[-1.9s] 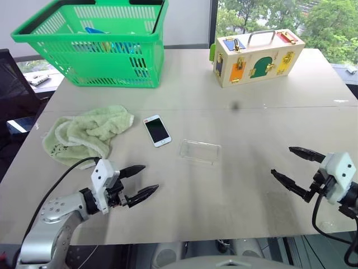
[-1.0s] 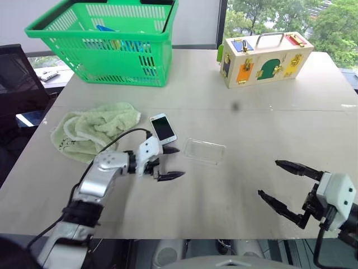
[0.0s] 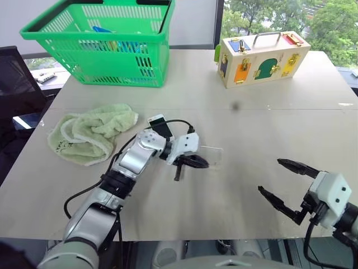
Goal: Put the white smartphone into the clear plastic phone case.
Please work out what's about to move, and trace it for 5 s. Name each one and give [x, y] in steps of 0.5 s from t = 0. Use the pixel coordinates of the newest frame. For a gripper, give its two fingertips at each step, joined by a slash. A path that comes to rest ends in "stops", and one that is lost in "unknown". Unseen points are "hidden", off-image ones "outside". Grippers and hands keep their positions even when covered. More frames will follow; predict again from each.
clear plastic phone case: [202, 156] [195, 162] [183, 155] [186, 142] [189, 140] [190, 142] [182, 143] [185, 148] [187, 148] [189, 147] [191, 148]
left gripper: [208, 164]/[209, 166] [196, 171]/[196, 174] [188, 162]/[188, 164] [196, 144]/[196, 146] [190, 129]/[192, 142] [181, 141]/[177, 163] [182, 159]/[180, 166] [214, 158]/[214, 160] [209, 154]/[207, 161] [193, 151]/[187, 163] [188, 151]/[180, 165]
right gripper: [277, 160]/[258, 187] [274, 160]/[255, 188] [271, 161]/[253, 189] [269, 161]/[253, 189] [267, 158]/[250, 186] [264, 156]/[247, 186] [267, 161]/[249, 193] [267, 162]/[250, 194] [267, 163]/[250, 195] [267, 164]/[249, 196] [268, 166]/[249, 197]

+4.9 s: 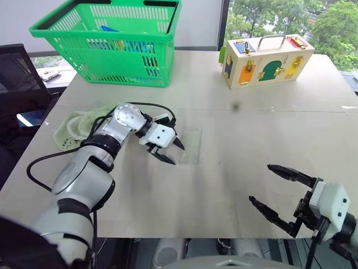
white smartphone: [163, 129] [160, 131] [158, 132] [157, 132] [157, 132] [157, 132] [157, 132] [164, 134] [225, 130] [234, 133] [234, 133]
clear plastic phone case: [190, 146] [197, 152] [206, 158] [218, 164] stops
left gripper: [185, 150]/[176, 164] [200, 158]/[195, 166] [215, 166]/[215, 169] [232, 171]/[232, 173] [204, 137]/[214, 146] [174, 120]/[190, 129] [152, 127]/[169, 129] [157, 129]/[175, 131] [219, 123]/[235, 130] [233, 122]/[251, 131] [205, 117]/[222, 128]
right gripper: [267, 166]/[249, 197] [268, 164]/[249, 195] [268, 163]/[249, 194] [267, 164]/[248, 195] [259, 158]/[243, 189] [253, 154]/[240, 186] [252, 155]/[240, 187] [253, 156]/[241, 188] [267, 156]/[251, 186] [280, 151]/[258, 170] [255, 138]/[239, 141]

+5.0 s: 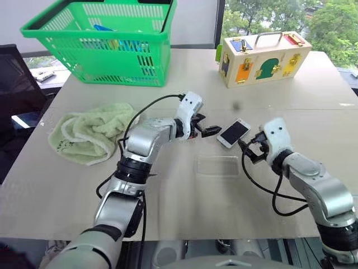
white smartphone: [234, 133] [229, 132] [224, 132] [228, 132] [233, 132] [235, 130] [236, 130] [237, 131] [238, 131] [239, 131] [236, 133]
clear plastic phone case: [217, 166] [213, 165] stops
left gripper: [205, 117]/[222, 128] [202, 120]/[213, 129] [199, 123]/[204, 129] [187, 120]/[199, 131] [181, 121]/[195, 134] [187, 130]/[199, 145] [196, 145]/[204, 162] [206, 161]/[209, 179] [211, 172]/[212, 187] [211, 173]/[213, 189] [212, 169]/[215, 186]
right gripper: [255, 138]/[239, 141] [245, 129]/[233, 136] [236, 119]/[227, 130] [234, 123]/[225, 133] [241, 124]/[230, 136] [242, 129]/[231, 141] [249, 137]/[243, 145] [255, 145]/[254, 148] [252, 133]/[245, 142] [248, 127]/[237, 140] [244, 128]/[236, 143]

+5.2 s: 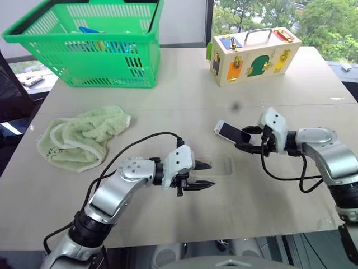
white smartphone: [234, 134] [226, 147] [221, 160] [219, 166] [219, 166] [219, 166] [216, 165] [213, 165] [210, 164] [220, 163] [234, 162]
clear plastic phone case: [211, 165] [212, 166] [213, 166] [214, 166] [214, 166] [214, 166] [213, 166] [212, 166] [210, 165] [220, 164] [234, 163]
left gripper: [212, 167]/[215, 183] [195, 164]/[198, 180] [177, 166]/[180, 181] [171, 168]/[173, 181] [174, 171]/[175, 178] [177, 173]/[177, 175] [184, 170]/[184, 172] [186, 167]/[186, 169] [188, 165]/[188, 166] [196, 163]/[196, 165] [206, 161]/[206, 163]
right gripper: [242, 129]/[235, 145] [232, 139]/[228, 158] [225, 149]/[225, 170] [224, 153]/[225, 173] [227, 151]/[227, 169] [229, 150]/[229, 164] [235, 158]/[234, 162] [233, 160]/[233, 163] [232, 161]/[232, 164] [243, 161]/[243, 163] [259, 161]/[259, 163]

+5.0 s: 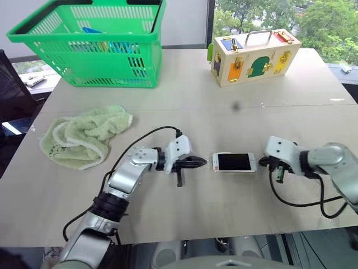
left gripper: [206, 161]/[206, 163] [222, 160]/[222, 163] [222, 165]/[222, 167] [223, 165]/[223, 167] [224, 165]/[224, 167] [225, 164]/[225, 166] [225, 164]/[225, 166] [224, 164]/[224, 167] [221, 166]/[221, 169] [223, 163]/[223, 165] [202, 127]/[216, 140]
right gripper: [259, 161]/[259, 163] [255, 149]/[255, 151] [244, 154]/[244, 156] [249, 154]/[249, 155] [250, 156]/[250, 158] [252, 159]/[252, 161] [249, 165]/[249, 167] [247, 167]/[247, 169] [245, 169]/[245, 171] [233, 163]/[233, 165] [260, 134]/[245, 153]

